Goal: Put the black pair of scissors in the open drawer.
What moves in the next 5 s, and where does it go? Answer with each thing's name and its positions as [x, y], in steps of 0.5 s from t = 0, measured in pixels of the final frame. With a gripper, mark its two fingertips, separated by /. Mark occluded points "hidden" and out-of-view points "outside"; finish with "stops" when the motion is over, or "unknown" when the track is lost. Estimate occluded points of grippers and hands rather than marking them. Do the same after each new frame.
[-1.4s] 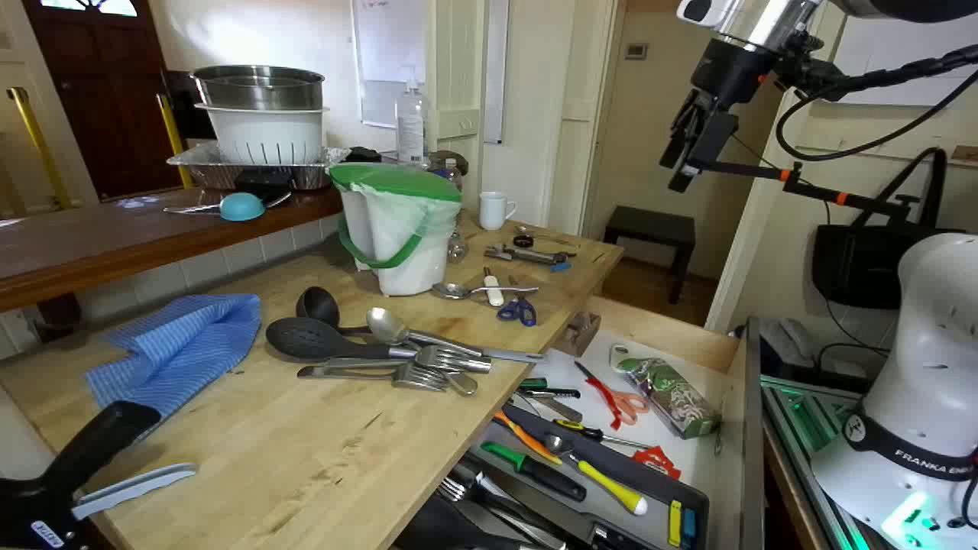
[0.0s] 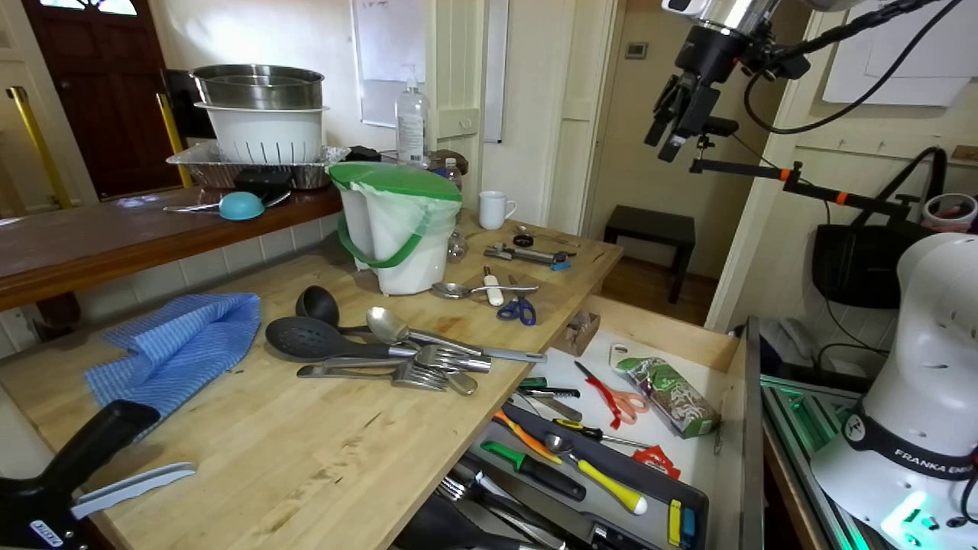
gripper: [649, 146]/[663, 161] [618, 150]/[634, 156] [602, 160]/[611, 163] [590, 181]/[589, 184] [568, 201]/[562, 208] [578, 215]/[572, 222] [575, 212]/[569, 220] [568, 225]/[563, 239] [563, 232]/[559, 247] [559, 235]/[555, 250] [550, 240]/[546, 255]

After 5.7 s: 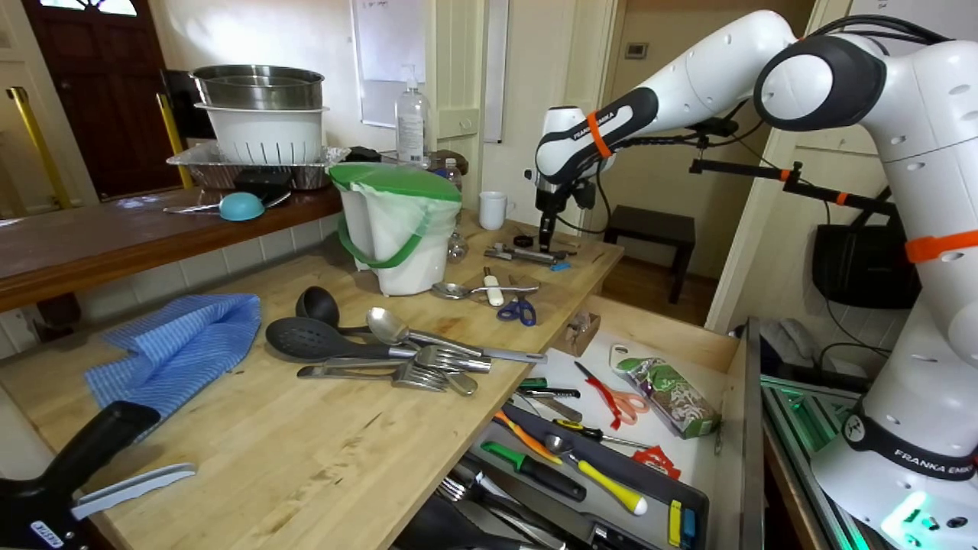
black scissors: [555, 252] [562, 253] [585, 237] [591, 246] [587, 264] [587, 274] [591, 277] [617, 301] [614, 309] [618, 332] [622, 354]
gripper: [547, 251]/[546, 255] [553, 251]/[552, 255] [579, 234]/[579, 237] [588, 242]/[590, 246] [577, 263]/[582, 268] [586, 271]/[593, 275] [587, 274]/[594, 279] [611, 299]/[618, 305] [609, 308]/[616, 314] [616, 332]/[624, 337] [620, 355]/[627, 361]

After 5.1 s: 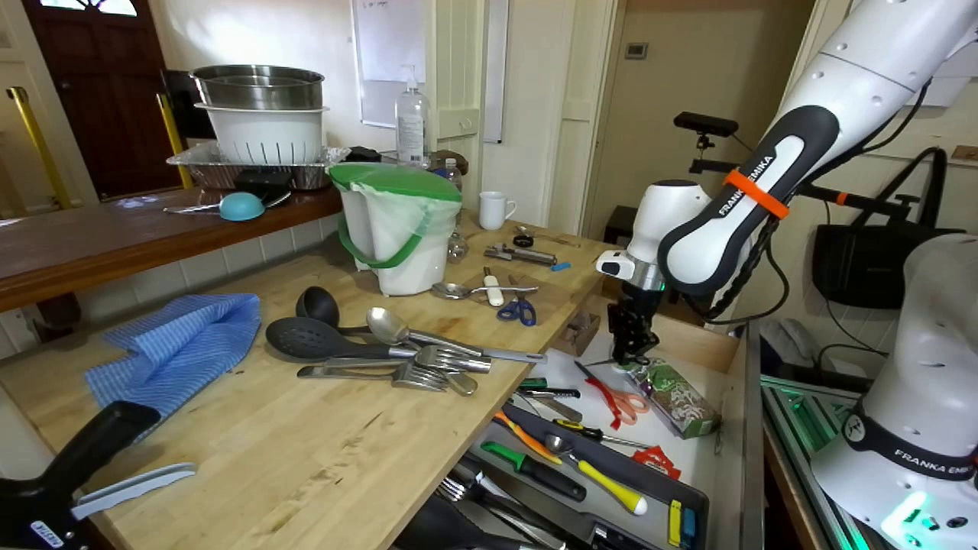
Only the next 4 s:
black scissors: [623, 361] [621, 373] [620, 385] [618, 385] [615, 385] stops
gripper: [617, 358]/[622, 364] [608, 366]/[610, 373] [614, 382]/[614, 388] [614, 377]/[612, 382] [611, 380]/[607, 387] [637, 365]/[633, 388] [635, 327]/[637, 354] [640, 295]/[647, 321] [637, 260]/[644, 287]

